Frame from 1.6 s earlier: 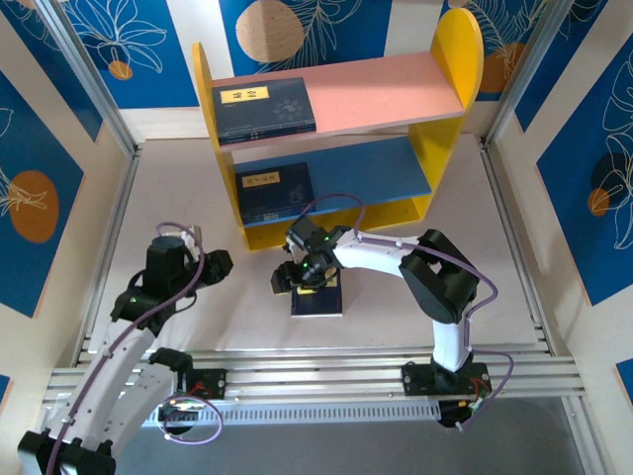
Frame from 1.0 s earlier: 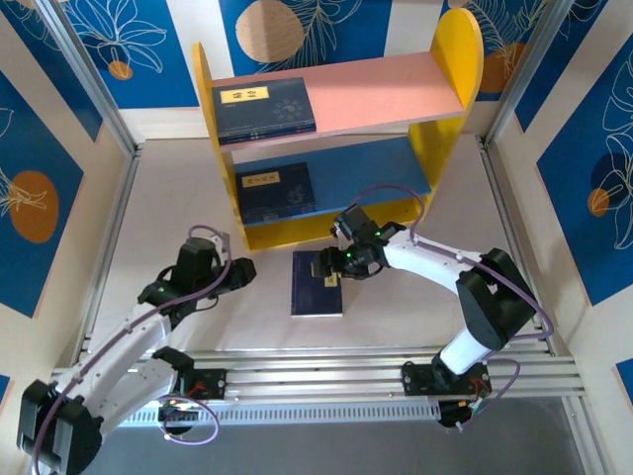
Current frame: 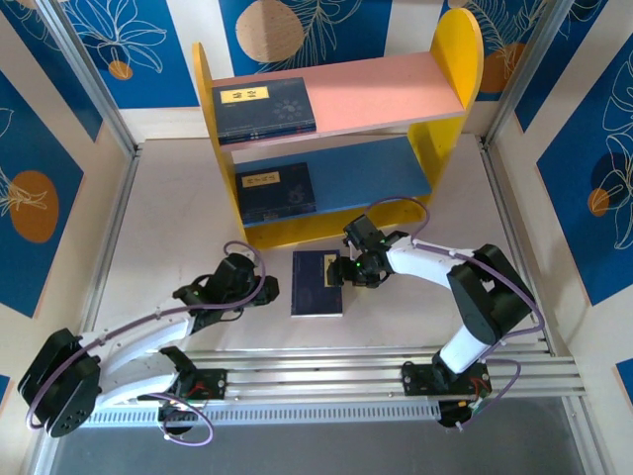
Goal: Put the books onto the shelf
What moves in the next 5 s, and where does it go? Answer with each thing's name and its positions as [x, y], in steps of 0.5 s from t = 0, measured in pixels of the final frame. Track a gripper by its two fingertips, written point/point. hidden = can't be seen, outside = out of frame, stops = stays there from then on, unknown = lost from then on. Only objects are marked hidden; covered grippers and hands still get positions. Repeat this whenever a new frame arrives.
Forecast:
dark blue book with yellow label: [316, 283] [316, 283] [315, 284] [315, 284] [313, 284] [310, 285] [306, 286] [302, 286] [301, 283] [293, 284] [284, 287]
robot's left gripper: [265, 287]/[276, 286] [268, 288]/[280, 286] [269, 289]/[281, 288] [270, 292]/[282, 291] [272, 295]/[284, 294] [273, 295]/[284, 294] [275, 295]/[286, 294] [275, 295]/[286, 293] [279, 285]/[291, 284] [287, 271]/[299, 271] [264, 280]/[279, 279]
robot's right gripper: [333, 281]/[355, 282] [329, 281]/[350, 281] [318, 283]/[340, 281] [316, 286]/[339, 282] [316, 287]/[338, 283] [310, 288]/[331, 283] [310, 288]/[328, 284] [310, 287]/[325, 285] [307, 286]/[322, 285] [298, 285]/[312, 284] [292, 284]/[307, 284]

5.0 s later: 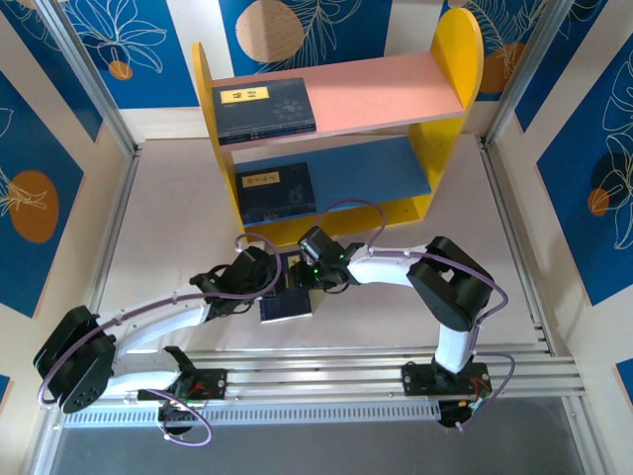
dark blue book with yellow label: [284, 287] [279, 289] [275, 290] [272, 291] [271, 291] [270, 289] [270, 287] [271, 285] [276, 273] [282, 261] [294, 199]
robot's left gripper: [264, 280]/[279, 279] [252, 284]/[267, 282] [239, 292]/[255, 290] [240, 295]/[255, 292] [247, 291]/[262, 287] [263, 278]/[276, 275] [257, 283]/[270, 280] [256, 283]/[262, 282] [257, 278]/[260, 278] [272, 261]/[275, 262] [280, 201]/[283, 202]
robot's right gripper: [291, 284]/[307, 283] [280, 290]/[297, 287] [287, 290]/[296, 289] [286, 290]/[295, 289] [284, 290]/[293, 289] [283, 291]/[291, 289] [281, 291]/[291, 289] [276, 291]/[291, 288] [289, 296]/[305, 293] [315, 260]/[334, 257] [336, 224]/[354, 221]

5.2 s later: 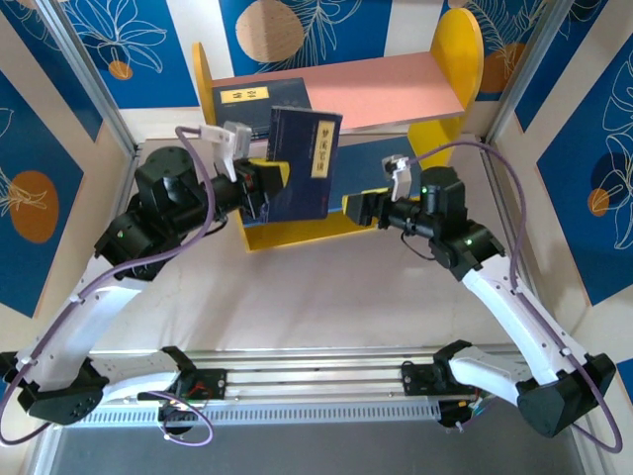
dark blue book with yellow label: [301, 165] [296, 61] [292, 36] [283, 27] [276, 21] [277, 22] [280, 26] [286, 34] [304, 57] [317, 93] [320, 121]
robot's left gripper: [285, 166]/[288, 167] [282, 70]/[285, 70] [282, 34]/[285, 34] [273, 27]/[276, 27] [257, 20]/[260, 19] [267, 25]/[270, 24] [271, 29]/[274, 28] [263, 47]/[276, 44] [233, 102]/[256, 104] [222, 134]/[241, 141] [246, 147]/[262, 155]
robot's right gripper: [344, 200]/[362, 195] [343, 137]/[358, 130] [327, 90]/[335, 89] [318, 75]/[319, 79] [313, 81]/[312, 83] [310, 71]/[307, 73] [305, 62]/[303, 63] [306, 67]/[306, 68] [347, 96]/[348, 95] [357, 132]/[358, 131] [355, 152]/[356, 151]

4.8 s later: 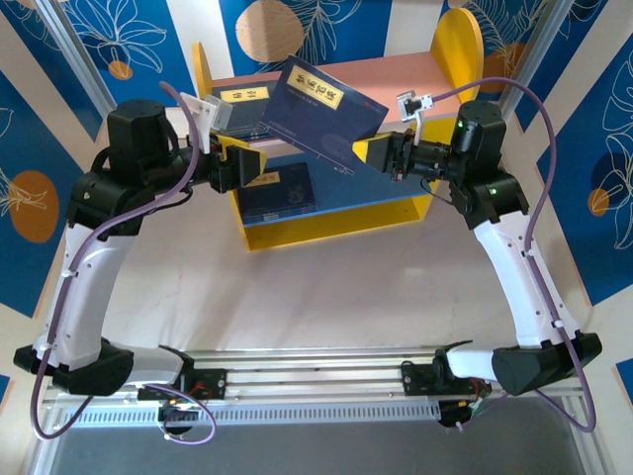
dark blue book with yellow label: [324, 115] [313, 131] [303, 143] [299, 139] [285, 118] [272, 97] [268, 89] [265, 86] [268, 86] [270, 86] [266, 89]
robot's left gripper: [248, 147]/[264, 155] [244, 141]/[260, 149] [251, 142]/[264, 149] [257, 140]/[258, 141] [246, 127]/[247, 128] [230, 103]/[232, 104] [230, 99]/[231, 100] [224, 101]/[229, 101] [199, 108]/[208, 108] [193, 112]/[202, 113] [193, 114]/[203, 115]
robot's right gripper: [356, 145]/[357, 145] [351, 161]/[352, 160] [338, 168]/[338, 167] [335, 163]/[335, 162] [327, 142]/[333, 132] [312, 117]/[319, 112] [312, 110]/[313, 110] [311, 110]/[312, 109] [313, 108]/[314, 108] [309, 108]/[310, 107] [298, 108]/[300, 108]

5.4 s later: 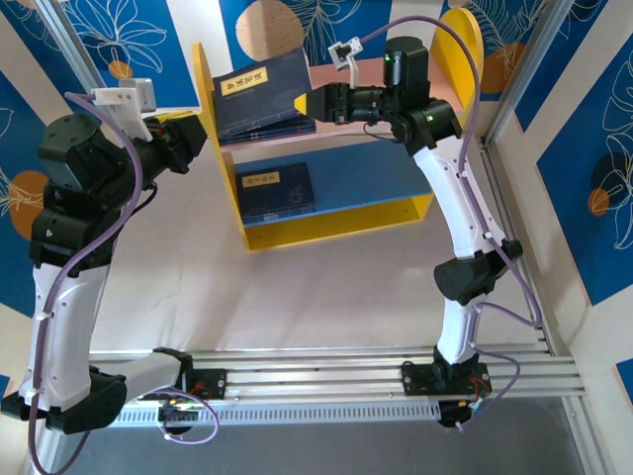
robot's left gripper: [193, 114]/[203, 115] [194, 114]/[204, 115] [194, 115]/[204, 115] [196, 118]/[206, 118] [200, 125]/[210, 126] [200, 126]/[211, 127] [200, 126]/[211, 127] [199, 128]/[209, 129] [198, 128]/[209, 130] [195, 131]/[207, 132] [178, 158]/[197, 158]
robot's right gripper: [295, 105]/[299, 104] [294, 106]/[302, 105] [301, 110]/[317, 107] [309, 112]/[325, 109] [305, 109]/[319, 105] [304, 110]/[317, 106] [301, 112]/[313, 108] [299, 111]/[311, 107] [299, 110]/[312, 107] [309, 112]/[322, 108] [342, 157]/[357, 150]

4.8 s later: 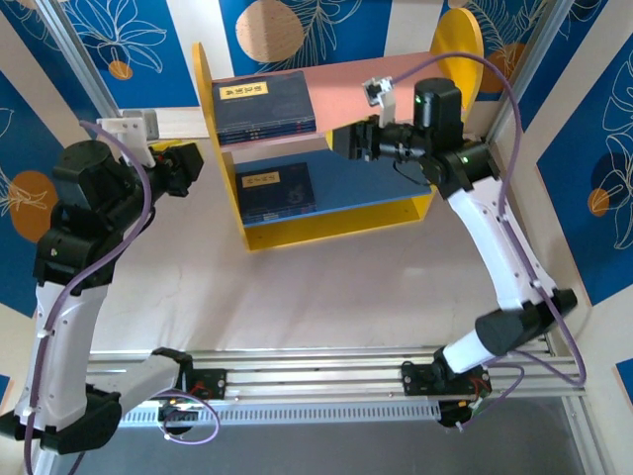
robot's left gripper: [182, 143]/[197, 143] [173, 167]/[199, 167] [162, 155]/[206, 156] [163, 174]/[208, 174] [169, 218]/[207, 215] [168, 235]/[203, 230] [185, 229]/[218, 230] stops
robot's right gripper: [328, 135]/[342, 129] [356, 199]/[378, 189] [377, 210]/[409, 203] [407, 217]/[441, 215] [405, 219]/[437, 218] [405, 220]/[438, 218] [408, 218]/[442, 219] [405, 225]/[439, 223] [407, 224]/[440, 223] [403, 225]/[435, 224] [399, 218]/[430, 216]

